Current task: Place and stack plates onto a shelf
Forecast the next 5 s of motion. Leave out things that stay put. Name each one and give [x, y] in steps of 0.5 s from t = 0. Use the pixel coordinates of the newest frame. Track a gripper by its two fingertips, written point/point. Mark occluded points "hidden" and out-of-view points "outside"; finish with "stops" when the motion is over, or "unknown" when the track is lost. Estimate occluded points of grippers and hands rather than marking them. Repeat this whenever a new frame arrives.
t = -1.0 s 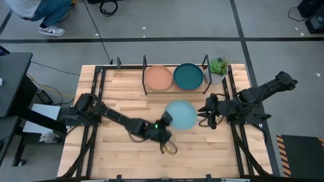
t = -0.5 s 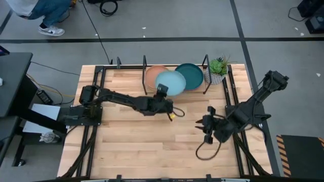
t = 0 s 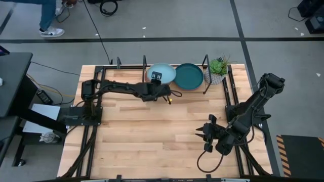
robot's left gripper: [158, 81]/[158, 82] [157, 83]/[156, 86] [160, 89]/[160, 93] [161, 81]/[162, 85] [158, 82]/[159, 85] [161, 94]/[162, 99] [148, 102]/[149, 107] [135, 100]/[136, 105] [130, 103]/[131, 107] [130, 107]/[130, 111] [130, 107]/[130, 112]
robot's right gripper: [196, 134]/[197, 130] [195, 134]/[196, 130] [195, 133]/[196, 129] [195, 132]/[196, 128] [195, 132]/[195, 127] [195, 126]/[196, 123] [192, 114]/[192, 112] [199, 103]/[200, 101] [203, 102]/[203, 99] stops

